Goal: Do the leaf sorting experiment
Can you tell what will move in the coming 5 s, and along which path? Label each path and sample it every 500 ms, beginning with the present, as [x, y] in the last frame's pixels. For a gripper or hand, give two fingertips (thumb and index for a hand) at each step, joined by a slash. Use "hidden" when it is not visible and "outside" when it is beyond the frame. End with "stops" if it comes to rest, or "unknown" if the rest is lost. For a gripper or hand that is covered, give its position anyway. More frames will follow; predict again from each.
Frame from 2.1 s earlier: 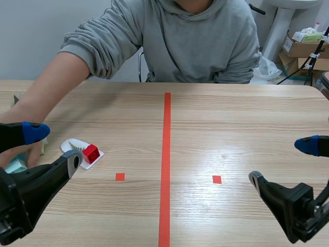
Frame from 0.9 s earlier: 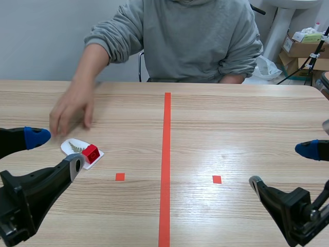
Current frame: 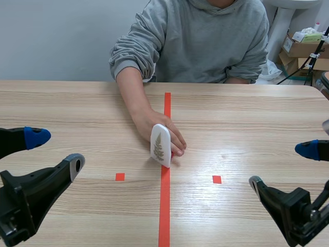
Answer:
white plaque with fern leaf: [161, 146] [165, 145] [168, 144] stops
human hand: [166, 147]/[185, 148] [164, 126]/[181, 129] [171, 91]/[179, 100] outside outside outside outside outside outside outside outside
robot's left gripper: [52, 137]/[80, 155] [52, 137]/[80, 155] [52, 137]/[80, 155] [52, 137]/[80, 155] [52, 137]/[80, 155] [52, 137]/[80, 155] [80, 139]/[101, 154] [134, 141]/[149, 156] [170, 140]/[186, 156] [170, 143]/[182, 155] [176, 148]/[176, 149]

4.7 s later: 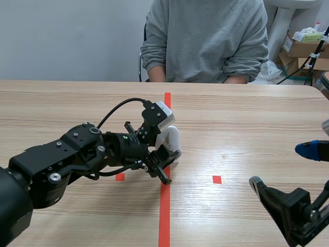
white plaque with fern leaf: [168, 144] [169, 147] [138, 127] [58, 105] [35, 109] [30, 119] [27, 123] stops
white plaque with ginkgo leaf: hidden hidden hidden hidden hidden hidden hidden hidden [181, 87] [168, 103] [167, 138]
human hand: outside outside outside outside outside outside outside outside [180, 76]/[174, 90] [167, 107]/[152, 115] [185, 120]/[138, 129]
robot's left gripper: [173, 145]/[179, 152] [176, 148]/[176, 149] [157, 129]/[157, 129] [59, 103]/[60, 103] [32, 101]/[33, 101] [32, 119]/[32, 119] [12, 116]/[40, 117] outside/[30, 150] [49, 145]/[88, 185] [56, 138]/[97, 185] [56, 138]/[97, 185]
robot's right gripper: [254, 181]/[296, 151] [254, 181]/[296, 151] [253, 171]/[295, 142] stops

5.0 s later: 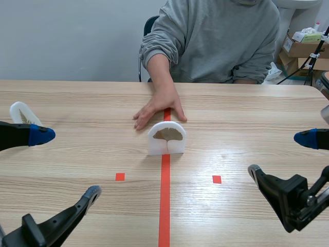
white plaque with ginkgo leaf: [167, 138] [167, 138] [167, 138] [167, 138] [167, 138] [167, 138] [167, 138] [167, 138] [166, 139] [166, 142] [213, 125]
robot's right gripper: [253, 169]/[294, 140] [253, 169]/[294, 140] [253, 169]/[294, 140] [255, 175]/[296, 143] [264, 170]/[303, 138] [234, 134]/[257, 108] [174, 143]/[191, 118] [150, 155]/[166, 129] [160, 153]/[170, 136] [167, 147]/[170, 142] [170, 143]/[172, 141]

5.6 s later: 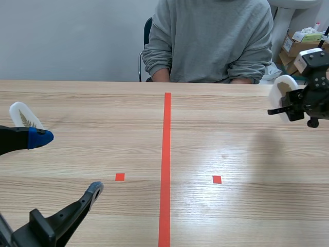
white plaque with ginkgo leaf: [284, 98] [294, 113] [298, 130] [300, 136] stops
white plaque with leafy sprig: hidden hidden hidden hidden [186, 75] [170, 96] [167, 142] stops
human hand: outside outside outside outside [184, 80]/[182, 87] [171, 104]/[160, 110] [172, 134]/[154, 143] [178, 92]/[168, 101] outside outside outside
robot's right gripper: [279, 101]/[282, 101] [291, 119]/[294, 119] [294, 134]/[298, 133] [289, 142]/[306, 141] [296, 151]/[328, 149] [298, 177]/outside [274, 173]/[308, 143] stops

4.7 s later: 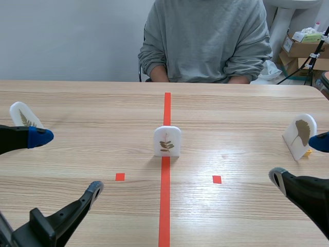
white plaque with leafy sprig: [167, 142] [167, 142] [167, 142] [167, 142] [167, 142] [169, 143] [171, 146] [146, 146] [89, 142] [53, 130] [24, 134]
robot's left gripper: [54, 139]/[99, 180] [54, 139]/[99, 180] [63, 144]/[96, 173] [127, 134]/[149, 158] [158, 138]/[182, 161] [167, 142]/[179, 153] [174, 143]/[175, 143] [166, 144]/[166, 145] [86, 138]/[87, 138] [54, 128]/[55, 128] [25, 130]/[26, 130]
robot's right gripper: [274, 175]/[308, 145] [274, 175]/[308, 145] [275, 179]/[309, 148] [277, 183]/[311, 151] stops

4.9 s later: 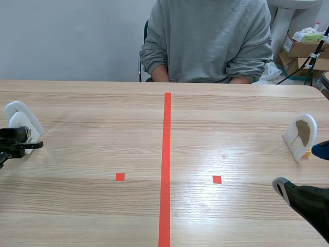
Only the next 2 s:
robot's left gripper: [25, 128]/[26, 128] [26, 133]/[27, 133] [22, 137]/[32, 136] [12, 156]/[46, 157] [15, 174]/[45, 205]

